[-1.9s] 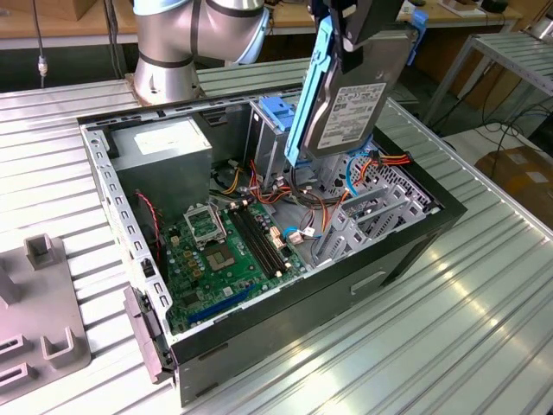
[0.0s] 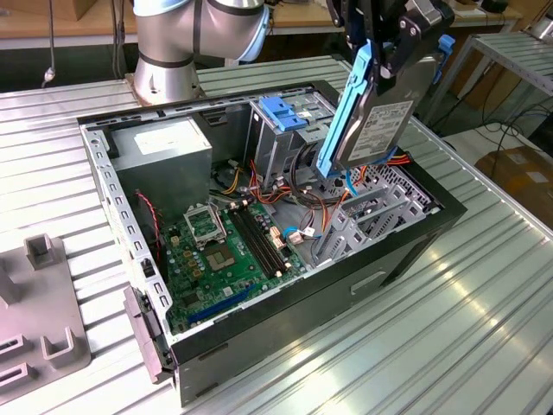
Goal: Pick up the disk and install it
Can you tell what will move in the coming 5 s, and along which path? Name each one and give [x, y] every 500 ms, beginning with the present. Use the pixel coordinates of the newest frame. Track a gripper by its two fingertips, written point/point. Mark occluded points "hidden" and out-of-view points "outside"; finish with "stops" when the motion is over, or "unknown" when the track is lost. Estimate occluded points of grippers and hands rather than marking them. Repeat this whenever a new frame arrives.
hard drive in blue caddy: [383, 105] [390, 115] [396, 124] [401, 132] [404, 139] [404, 145] [403, 151] [402, 155] [400, 158] [398, 160] [397, 163]
gripper: [370, 71]/[387, 86] [376, 79]/[393, 94] [382, 88]/[399, 103] [392, 94]/[409, 110] [398, 103]/[415, 119] [399, 107]/[415, 123] [398, 117]/[414, 133] [397, 123]/[412, 139] [396, 126]/[411, 142] [394, 129]/[409, 145] [393, 131]/[408, 147]

